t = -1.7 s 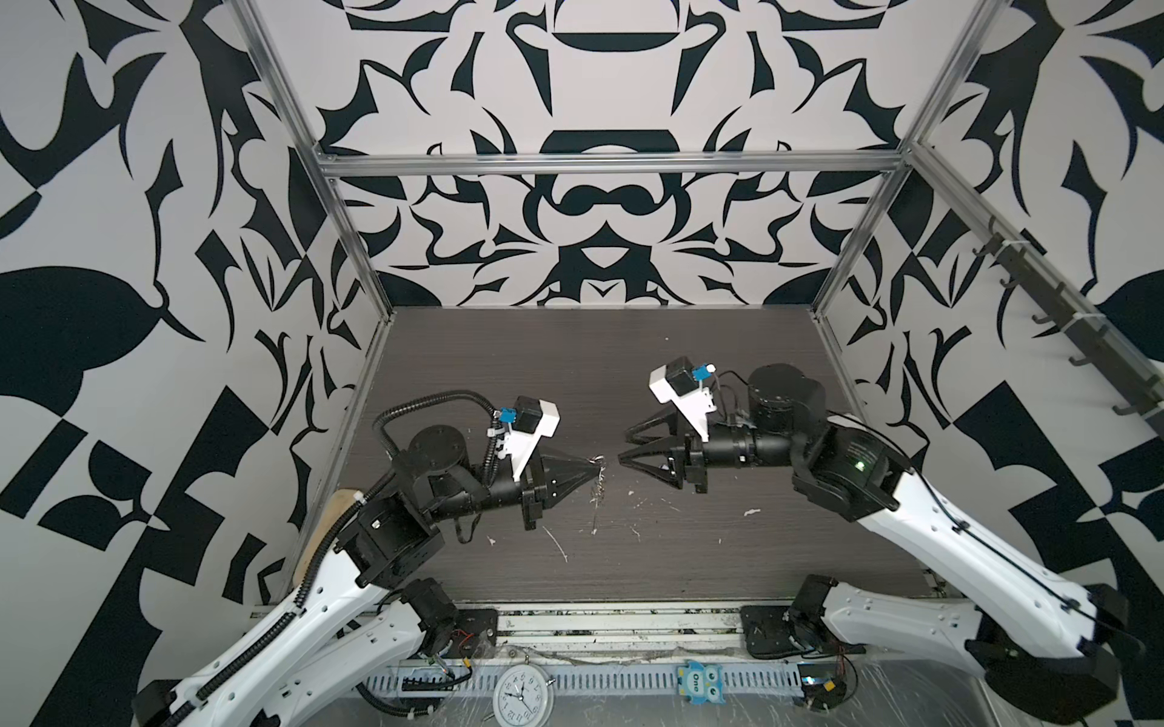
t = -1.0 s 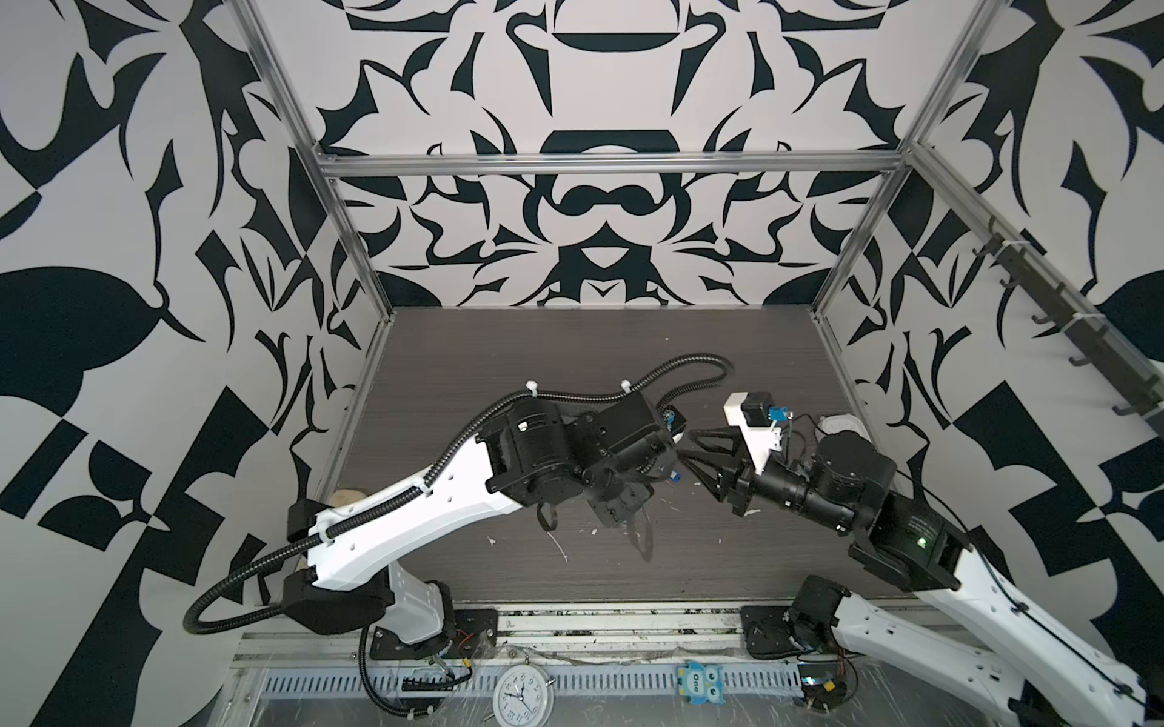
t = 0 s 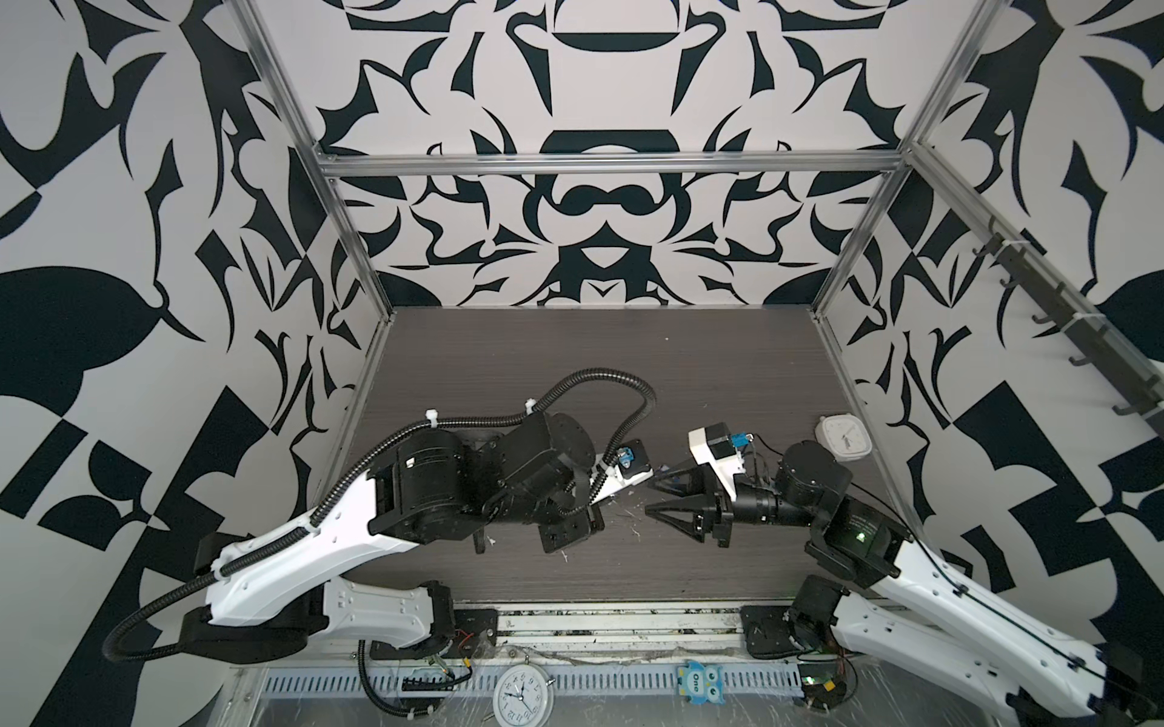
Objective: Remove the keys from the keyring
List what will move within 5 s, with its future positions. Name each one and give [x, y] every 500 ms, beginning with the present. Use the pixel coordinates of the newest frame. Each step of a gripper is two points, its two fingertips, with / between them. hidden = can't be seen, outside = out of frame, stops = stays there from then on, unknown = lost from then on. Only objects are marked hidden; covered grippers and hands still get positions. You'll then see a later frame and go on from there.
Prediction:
keyring with flat metal tag: [617, 522] [627, 529] [637, 537] [637, 553] [640, 529] [638, 533] [656, 559] [650, 553] [648, 522] [649, 480] [639, 459]
red-headed key: hidden hidden hidden hidden hidden hidden [647, 525] [646, 522] [648, 498] [651, 463] [644, 434]
robot's left gripper: [607, 500]/[607, 500] [619, 514]/[619, 514] [626, 522]/[626, 522] [632, 526]/[632, 527] [631, 526]/[631, 526] [629, 525]/[629, 525] [633, 528]/[633, 528] [630, 524]/[630, 524] [634, 490]/[634, 490] [641, 459]/[641, 460] [628, 421]/[628, 422]
robot's right gripper: [645, 508]/[646, 483] [644, 513]/[641, 486] [636, 483]/[636, 458] [622, 490]/[621, 469] [632, 501]/[629, 480] [635, 505]/[630, 482] [632, 516]/[625, 493] [635, 513]/[628, 490] [650, 468]/[654, 444] [670, 441]/[679, 421] [661, 427]/[672, 410]

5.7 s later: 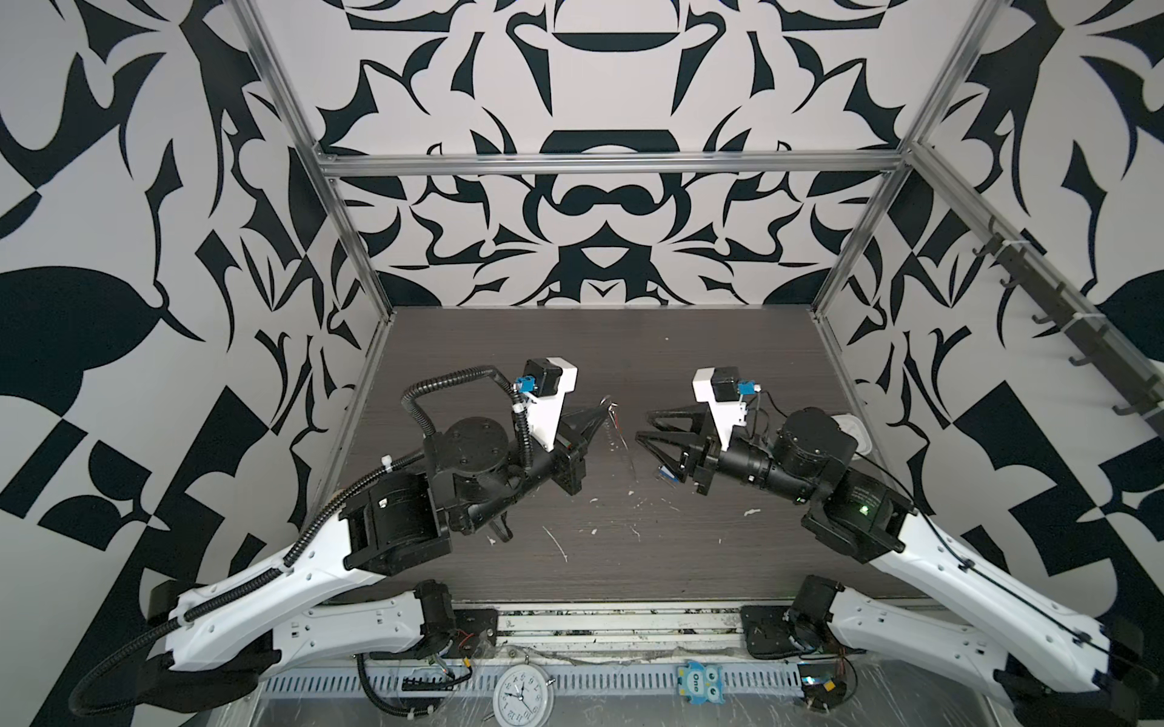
keyring with flat metal tag: [618, 436] [613, 447] [607, 451] [605, 456] [616, 457] [620, 458] [618, 467] [620, 474] stops
robot's left gripper: [606, 409]/[606, 409] [606, 411]/[606, 411] [610, 418]/[611, 418] [613, 421]/[613, 421] [612, 420]/[612, 420] [607, 423]/[607, 424] [611, 440]/[611, 440] stops
robot's right gripper: [637, 434]/[646, 417] [632, 431]/[642, 411] [619, 441]/[631, 415] [611, 436]/[621, 413] [611, 429]/[618, 416] [614, 427]/[615, 425] [614, 437]/[614, 436] stops

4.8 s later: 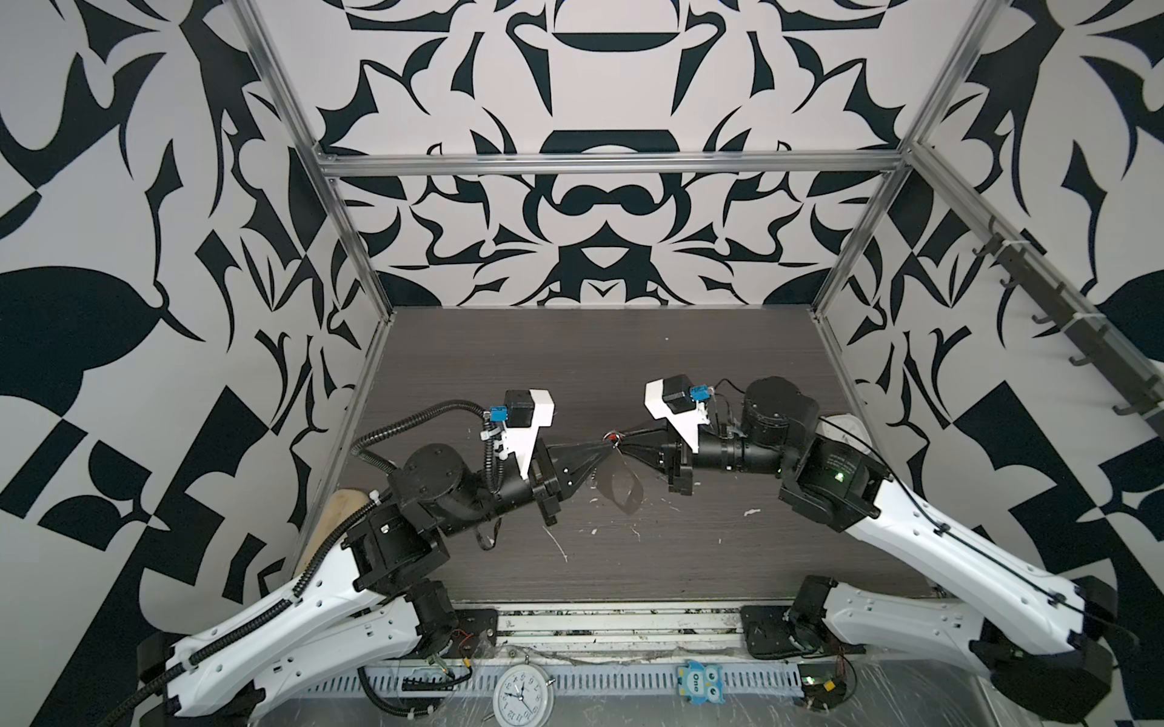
keyring with flat metal tag: [618, 478] [617, 482] [611, 486] [616, 488] [619, 499] [620, 505] [620, 505] [619, 505] [618, 501] [629, 495] [622, 511]
red-headed key: [617, 438] [620, 440] hidden [620, 462] [625, 472] [624, 479] [624, 482] [623, 483] [623, 478] [636, 475] [634, 486]
robot's left gripper: [613, 448]/[613, 449] [611, 445]/[611, 445] [606, 450]/[606, 450] [609, 457]/[610, 457] [614, 469]/[614, 469] [614, 473]/[614, 473] [615, 473]/[615, 473] [613, 473]/[613, 473] [610, 469]/[611, 470] [596, 454]/[605, 472] [613, 451]/[616, 462]
robot's right gripper: [611, 440]/[611, 439] [606, 444]/[606, 442] [599, 452]/[599, 450] [619, 466]/[626, 440] [626, 456]/[632, 431] [621, 462]/[625, 438] [626, 473]/[626, 446] [617, 473]/[617, 459] [615, 463]/[615, 463] [630, 461]/[630, 460] [629, 475]/[629, 475]

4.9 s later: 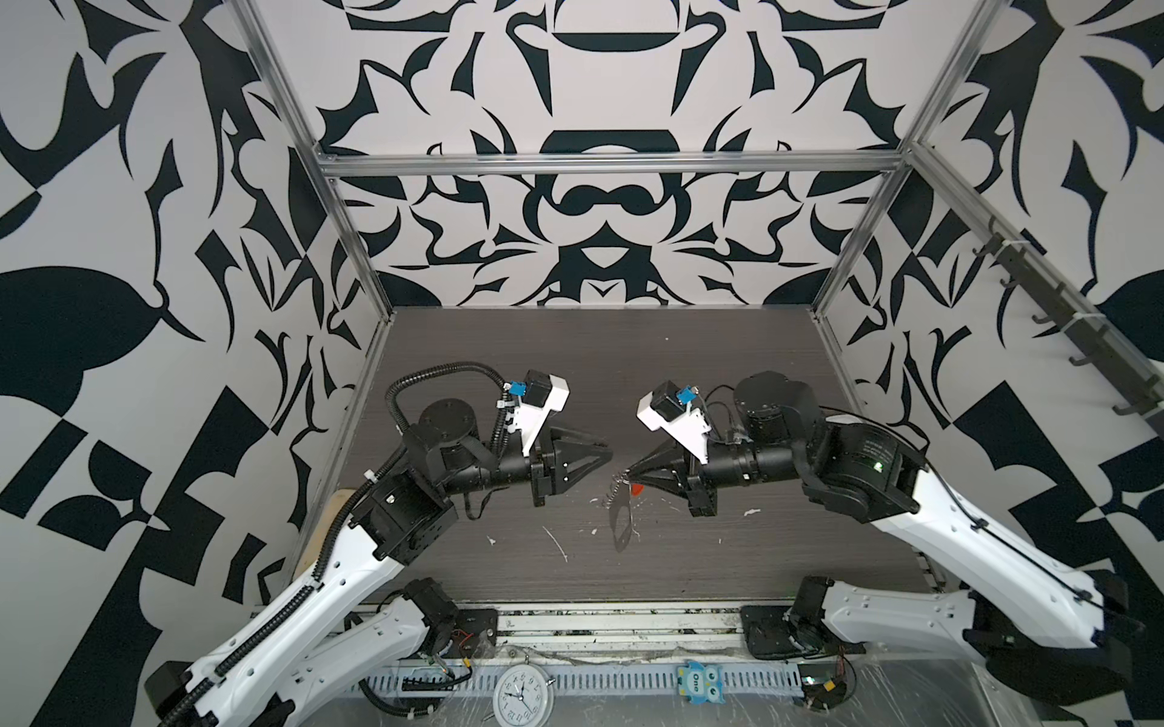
keyring with flat metal tag: [620, 513] [627, 506] [633, 501] [630, 499] [627, 494] [625, 490] [621, 487] [615, 482] [600, 474] stops
red-headed key: [635, 487] [634, 483] [636, 481] [635, 476] [636, 473] [633, 477] [632, 468] [629, 455] [620, 450] stops
robot's left gripper: [608, 445]/[612, 456] [623, 464]/[624, 472] [624, 466]/[625, 473] [624, 467]/[625, 470] [625, 466]/[626, 466] [621, 462]/[621, 462] [621, 460]/[621, 460] [615, 450]/[615, 450] [607, 437]/[607, 437] stops
robot's right gripper: [629, 475]/[629, 475] [632, 470]/[632, 470] [633, 465]/[633, 465] [631, 463]/[632, 463] [629, 458]/[629, 458] [648, 464]/[655, 442] [629, 475]/[637, 448] [628, 458]/[629, 457] [611, 465]/[611, 464] [606, 473]/[609, 465] [634, 465]/[643, 440]

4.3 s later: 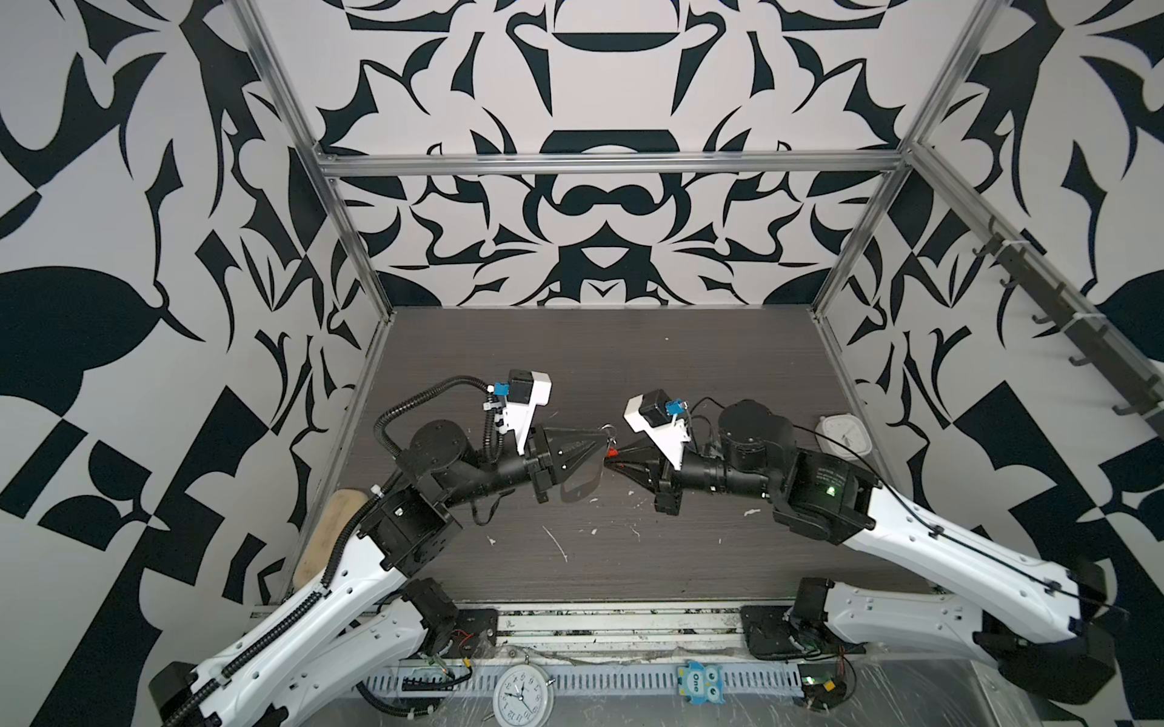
keyring with flat metal tag: [584, 469] [590, 471] [596, 474] [602, 476] [607, 475] [622, 474] [620, 491] stops
red-headed key: [611, 449] [612, 451] [612, 453] [613, 454] [613, 456] [628, 456] [634, 468] stops
robot's left gripper: [606, 436]/[606, 436] [603, 441]/[603, 441] [605, 448]/[605, 448] [605, 448]/[605, 448] [605, 445]/[605, 445] [602, 444]/[607, 458] [621, 456]/[624, 468] [616, 457]/[620, 468] [624, 465]/[625, 470] [623, 464]/[624, 465] [621, 461]/[621, 461]
robot's right gripper: [603, 463]/[604, 463] [630, 487]/[637, 464] [614, 449]/[620, 431] [612, 437]/[614, 431] [610, 441]/[611, 440] [632, 439]/[632, 438] [630, 457]/[630, 457] [633, 463]/[633, 463] [631, 460]/[631, 460] [629, 460]/[629, 460] [637, 465]/[641, 440]

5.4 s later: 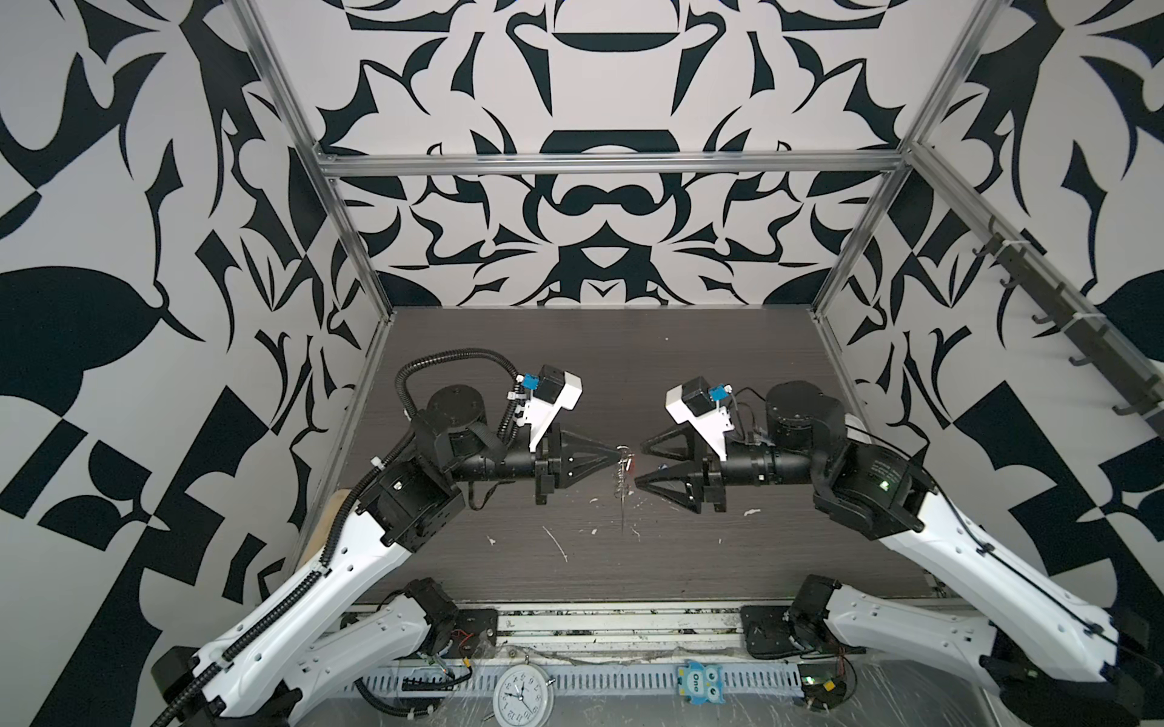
keyring with flat metal tag: [624, 489] [617, 474] [612, 462] [608, 459] [613, 462] [617, 477] [603, 471] [596, 476] [613, 495] stops
red-headed key: [629, 469] [626, 456] [623, 441] [618, 437] [620, 439] [616, 459] [608, 455] [612, 462] [628, 479] [627, 483] [624, 473]
robot's left gripper: [620, 455]/[620, 455] [619, 445]/[619, 445] [607, 427]/[607, 427] [603, 423]/[603, 423] [603, 433]/[603, 433] [602, 443]/[602, 443] [599, 438]/[599, 438] [597, 436]/[600, 443] [608, 448]/[613, 461] [616, 458]/[618, 466] [617, 458]/[617, 458]
robot's right gripper: [636, 482]/[641, 450] [618, 470]/[624, 449] [618, 453]/[619, 451] [604, 457]/[604, 456] [627, 478]/[638, 450] [616, 435]/[622, 414] [606, 444]/[607, 433] [606, 442]/[606, 442] [622, 463]/[622, 463] [622, 466]/[622, 465] [622, 463]/[623, 454]

